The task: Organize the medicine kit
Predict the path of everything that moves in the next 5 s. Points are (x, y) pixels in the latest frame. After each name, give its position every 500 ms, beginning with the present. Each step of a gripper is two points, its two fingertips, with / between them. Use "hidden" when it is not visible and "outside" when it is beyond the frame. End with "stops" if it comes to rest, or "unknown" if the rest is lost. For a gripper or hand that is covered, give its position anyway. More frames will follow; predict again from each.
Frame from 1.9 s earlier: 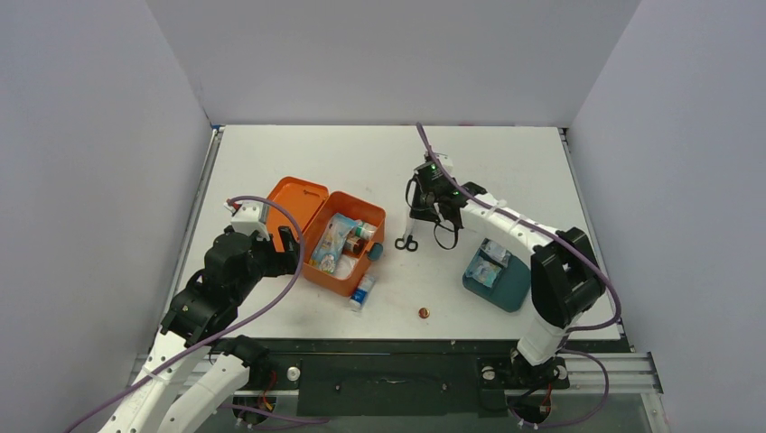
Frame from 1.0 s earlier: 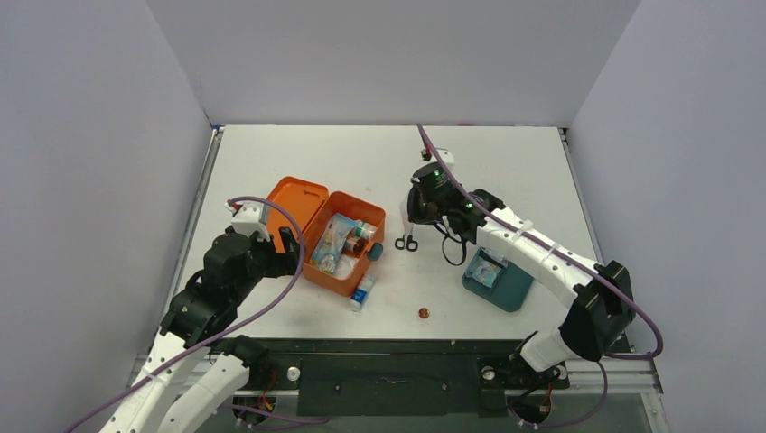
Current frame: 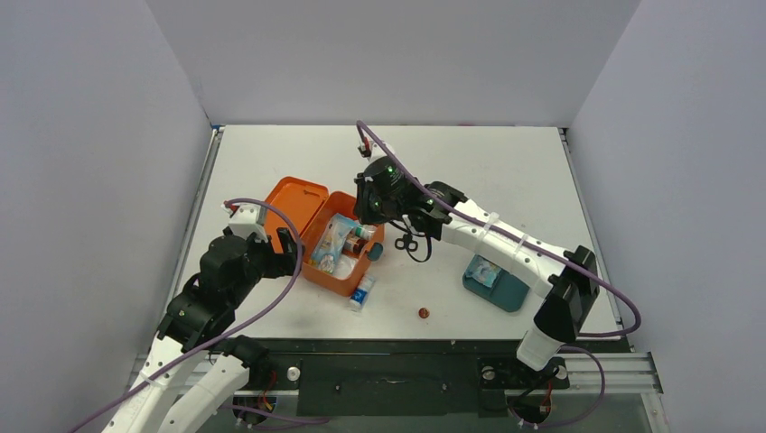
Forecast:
white bottle with blue label: (361, 292) (361, 292) (361, 292) (361, 292) (361, 292) (362, 293) (372, 285) (420, 269) hidden (509, 268) (511, 269)
robot's right gripper: (354, 211)/(354, 211) (362, 220)/(370, 218) (382, 251)/(397, 251) (371, 273)/(385, 276) (359, 287)/(372, 293) (359, 289)/(365, 292) (370, 284)/(371, 285) (419, 257)/(420, 258) (486, 258)/(487, 258) (513, 261)/(514, 261) (518, 268)/(519, 269)

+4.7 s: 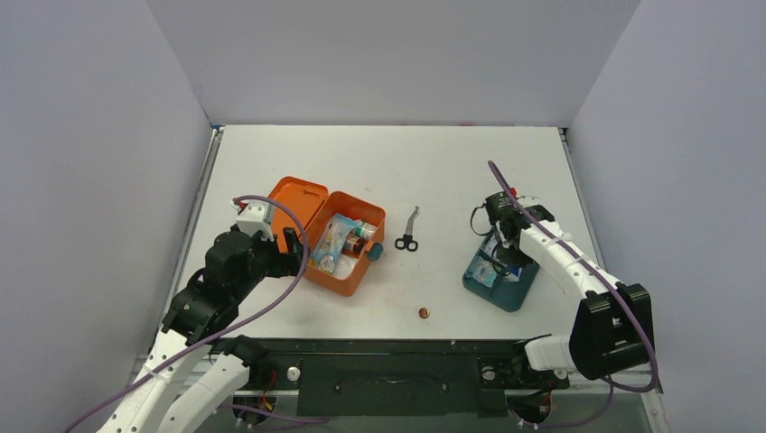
white bottle with blue label: (515, 270) (508, 269) (501, 267) (490, 260) (470, 247) stops
teal divided tray: (504, 267) (498, 264) (492, 261) (482, 254) (460, 242) stops
robot's right gripper: (516, 265)/(517, 265) (513, 274)/(514, 274) (508, 274)/(509, 274) (487, 258)/(487, 258) (465, 245)/(466, 245) (464, 244)/(471, 244) (459, 218)/(471, 219) (420, 226)/(433, 225) (410, 278)/(425, 276) (407, 298)/(424, 297) (410, 309)/(426, 308)

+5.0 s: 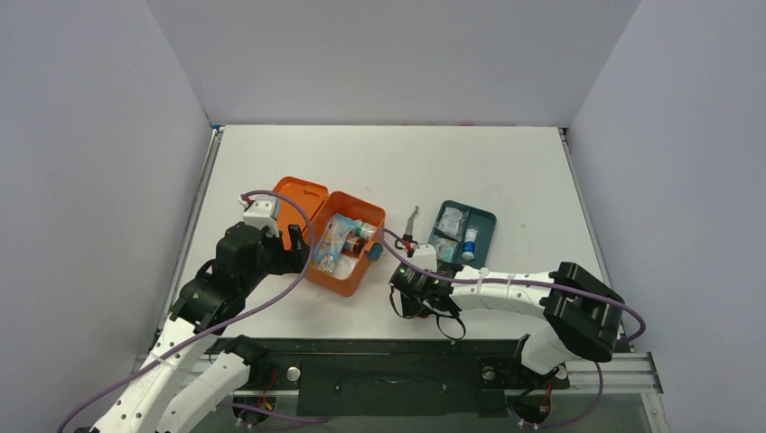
small round red tin: (424, 313) hidden hidden hidden hidden hidden hidden hidden hidden (464, 269) (464, 269)
robot's right gripper: (410, 308)/(426, 307) (412, 310)/(425, 309) (412, 311)/(425, 310) (414, 313)/(423, 312) (417, 313)/(423, 313) (438, 285)/(444, 286) (467, 266)/(473, 268) (465, 265)/(471, 267) (462, 266)/(469, 268) (461, 247)/(476, 251) (438, 218)/(452, 221)

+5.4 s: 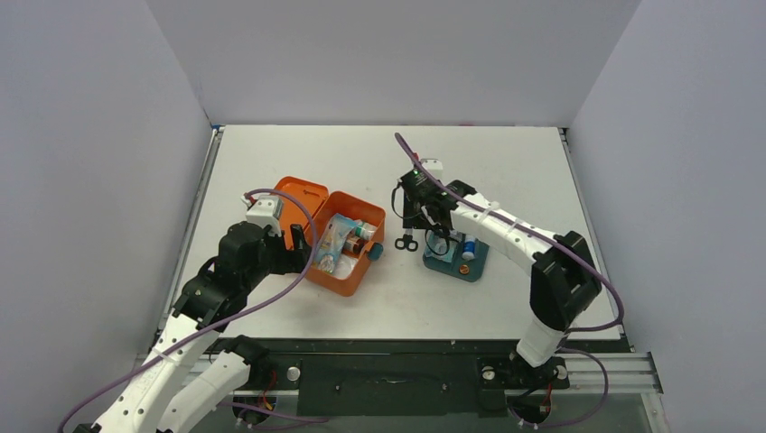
black-handled scissors: (408, 232) (408, 232) (408, 232) (408, 232) (405, 243) (400, 259) (392, 288) (384, 303) hidden hidden (375, 319)
robot's right gripper: (412, 222)/(424, 223) (399, 224)/(411, 225) (399, 233)/(412, 233) (399, 233)/(411, 235) (398, 241)/(409, 242) (391, 261)/(402, 262) (381, 294)/(391, 294) (371, 312)/(381, 313) (365, 326)/(374, 326) (369, 334)/(379, 334) (379, 340)/(396, 341)

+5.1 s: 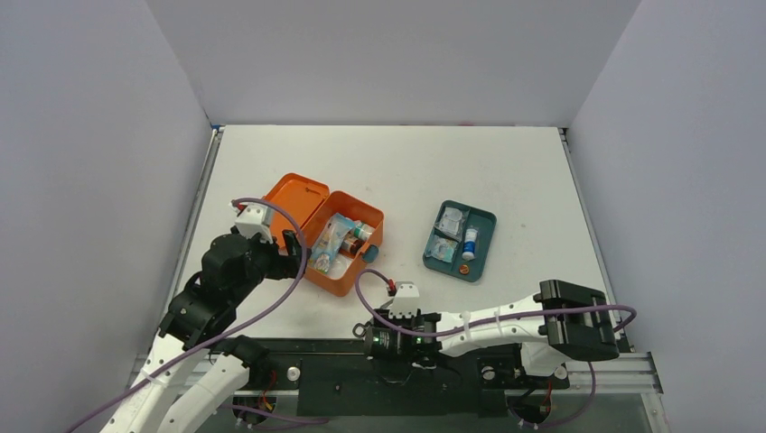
black-handled scissors: (375, 319) (375, 319) (375, 319) (375, 319) (374, 319) (373, 318) (372, 317) (375, 314) (379, 307) (378, 274) (359, 253)
robot's right gripper: (376, 342)/(394, 342) (367, 347)/(387, 351) (357, 342)/(373, 348) (357, 338)/(368, 346) (359, 336)/(365, 343) (362, 338)/(364, 342) (363, 340)/(363, 340) (367, 339)/(368, 339) (373, 332)/(373, 332) (377, 305)/(377, 305) (361, 270)/(361, 270)

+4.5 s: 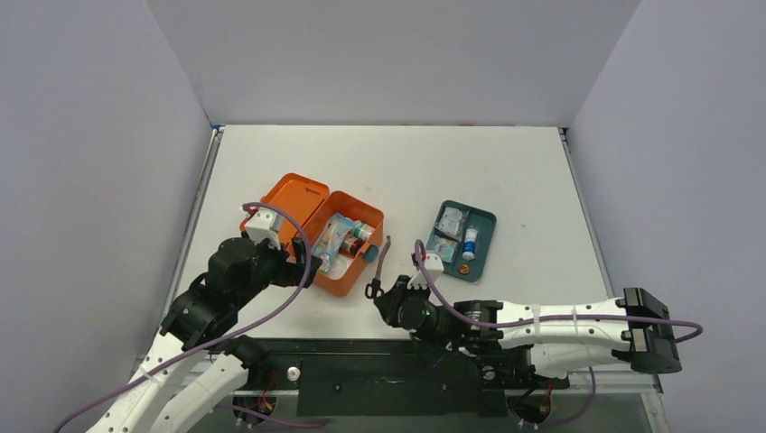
black-handled scissors: (378, 272) (358, 252) (339, 237) (329, 243) (335, 255) stops
robot's left gripper: (291, 253)/(320, 259) (283, 251)/(313, 256) (281, 251)/(311, 255) (280, 252)/(310, 256) (281, 252)/(311, 256) (281, 252)/(312, 256) (284, 259)/(315, 258) (293, 271)/(322, 265) (299, 278)/(324, 270) (304, 276)/(324, 270) (300, 260)/(324, 255)
robot's right gripper: (376, 301)/(376, 301) (358, 268)/(358, 269) (329, 259)/(329, 260) (322, 255)/(322, 255) (320, 247)/(326, 252) (340, 214)/(348, 218) (374, 206)/(386, 206) (446, 205)/(459, 207) (456, 226)/(467, 229) (453, 232)/(461, 236) (451, 233)/(460, 236)

